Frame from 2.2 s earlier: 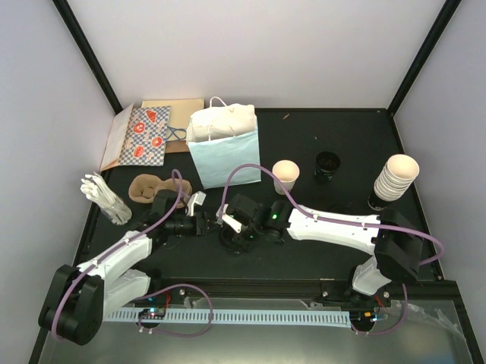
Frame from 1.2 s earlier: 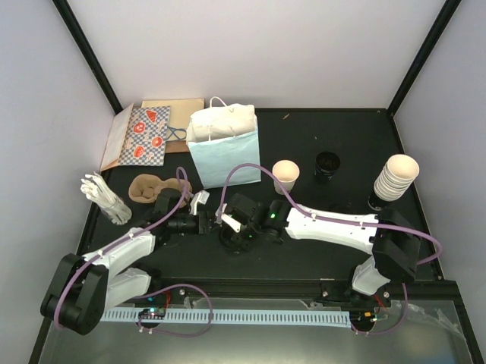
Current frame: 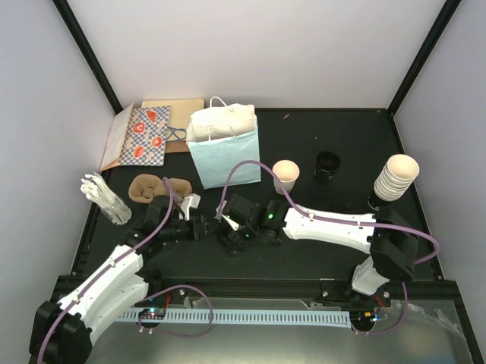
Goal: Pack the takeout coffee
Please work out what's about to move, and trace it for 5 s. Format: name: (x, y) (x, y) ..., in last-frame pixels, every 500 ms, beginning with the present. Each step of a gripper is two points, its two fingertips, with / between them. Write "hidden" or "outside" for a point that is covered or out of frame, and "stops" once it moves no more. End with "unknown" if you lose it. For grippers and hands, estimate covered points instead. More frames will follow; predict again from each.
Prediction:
robot's left gripper: (211, 226)/(220, 225) (213, 239)/(219, 237) (215, 242)/(219, 241) (217, 242)/(221, 240) (215, 238)/(220, 237) (212, 235)/(217, 233) (210, 223)/(214, 221) (215, 224)/(216, 223) (211, 226)/(213, 225) stops

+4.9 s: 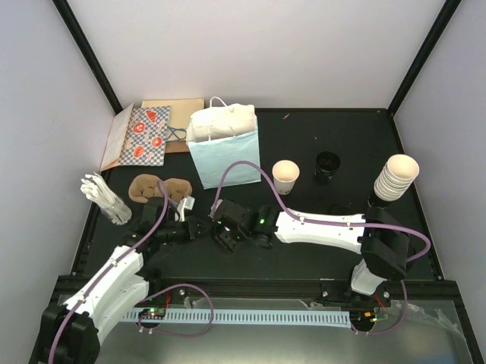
robot's left gripper: (211, 229)/(213, 228) (213, 229)/(214, 229) (211, 229)/(214, 228) (205, 228)/(212, 226) (206, 230)/(218, 226) (209, 235)/(221, 232) (208, 231)/(221, 228) (202, 218)/(219, 218) (208, 218)/(233, 227) (211, 223)/(237, 235) (212, 223)/(238, 237)
robot's right gripper: (221, 243)/(234, 229) (221, 242)/(235, 228) (221, 242)/(234, 228) (220, 242)/(233, 228) (220, 242)/(234, 227) (219, 243)/(235, 227) (225, 251)/(245, 230) (235, 241)/(257, 223) (245, 226)/(265, 215) (246, 223)/(265, 215) (248, 223)/(267, 216)

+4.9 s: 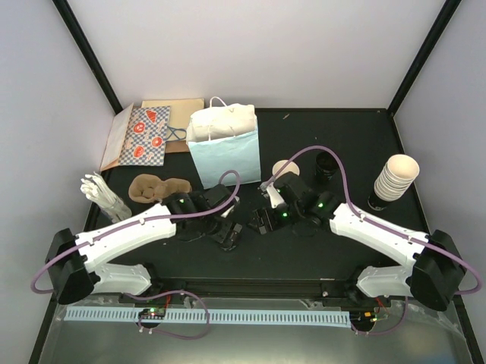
black lidded coffee cup: (227, 234) (227, 234) (227, 234) (229, 236) (234, 240) (235, 241) (236, 241) (236, 241) (237, 241) (247, 233) (254, 224)
robot's left gripper: (212, 223)/(238, 237) (213, 225)/(236, 237) (215, 225)/(235, 237) (217, 226)/(237, 239) (224, 231)/(241, 247) (226, 231)/(242, 248) (227, 231)/(243, 248) (227, 231)/(242, 248) (228, 231)/(244, 248) (236, 222)/(252, 239) (247, 212)/(264, 227)
robot's right gripper: (247, 224)/(265, 216) (252, 221)/(271, 215) (252, 221)/(271, 216) (247, 224)/(265, 219) (247, 230)/(256, 228) (245, 230)/(250, 229) (248, 230)/(253, 229) (247, 233)/(252, 232) (249, 232)/(258, 230) (277, 208)/(290, 207) (284, 212)/(298, 211)

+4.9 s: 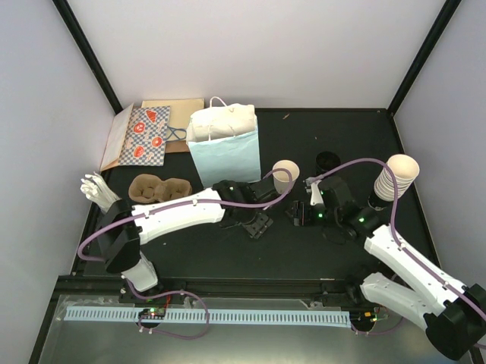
robot's left gripper: (246, 213)/(263, 228) (246, 213)/(264, 229) (245, 205)/(269, 225) (233, 188)/(259, 207) (190, 183)/(217, 195) (190, 194)/(216, 202) (181, 197)/(207, 202) (162, 196)/(191, 196) (163, 192)/(191, 193) stops
robot's right gripper: (284, 211)/(298, 210) (286, 212)/(301, 211) (285, 213)/(308, 212) (286, 211)/(310, 208) (287, 213)/(312, 208) (287, 216)/(312, 210) (275, 222)/(298, 212) (253, 221)/(278, 206) (241, 227)/(264, 210) (242, 229)/(267, 213) (244, 228)/(268, 213)

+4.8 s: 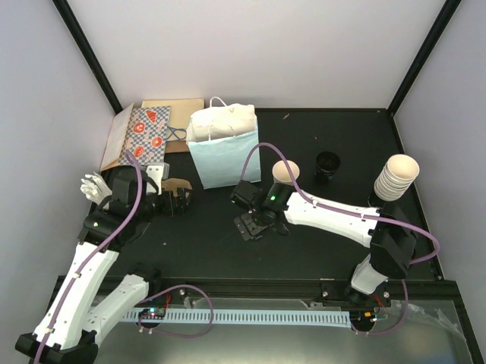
black lidded coffee cup: (254, 224) (254, 224) (254, 224) (253, 224) (253, 224) (254, 221) (264, 213) (276, 210) (286, 204) (295, 193) (301, 187)
light blue paper bag: (224, 146) (224, 146) (224, 146) (224, 146) (224, 146) (224, 146) (224, 146) (224, 146) (225, 146) (226, 146) (226, 163)
robot's left gripper: (163, 190)/(192, 192) (163, 190)/(191, 192) (163, 190)/(191, 192) (163, 190)/(191, 192) (163, 190)/(191, 192) (161, 190)/(190, 191) (159, 166)/(189, 165) (171, 118)/(197, 115) (184, 129)/(198, 128) (196, 132)/(196, 132) (196, 147)/(196, 147)
robot's right gripper: (243, 228)/(268, 213) (244, 228)/(267, 214) (245, 228)/(266, 216) (242, 227)/(263, 215) (242, 227)/(262, 215) (243, 223)/(262, 212) (253, 216)/(272, 205) (265, 214)/(284, 204) (277, 207)/(298, 198) (284, 197)/(305, 189) (294, 187)/(316, 179)

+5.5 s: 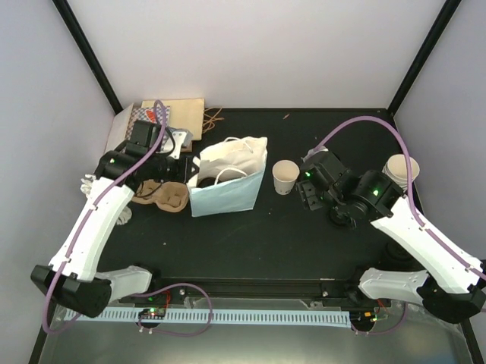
black lidded coffee cup: (310, 190) (306, 202) (306, 204) (306, 205) (307, 206) (307, 206) (307, 207) (307, 207) (307, 208) (306, 207) (301, 205)
light blue paper bag: (227, 177) (226, 193) (224, 192) (222, 191) (222, 192) (222, 192) (222, 191) (223, 190) (224, 188) (226, 181) (231, 192)
black lidded coffee cup: (210, 191) (212, 208) hidden hidden hidden hidden hidden hidden (213, 203) (218, 199) (225, 214)
robot's left gripper: (197, 170)/(197, 170) (192, 181)/(203, 180) (166, 158)/(194, 163) (195, 128)/(214, 146) (226, 114)/(239, 132) (243, 134)/(249, 154) (231, 141)/(233, 161) (230, 143)/(231, 158) (237, 148)/(237, 148) (230, 142)/(230, 143) (227, 152)/(227, 152)
robot's right gripper: (303, 188)/(326, 180) (299, 206)/(320, 197) (295, 207)/(316, 199) (298, 208)/(319, 199) (299, 208)/(319, 200) (299, 210)/(319, 201) (299, 211)/(319, 203) (299, 211)/(320, 203) (299, 211)/(320, 204) (299, 211)/(320, 203) (290, 206)/(310, 199)

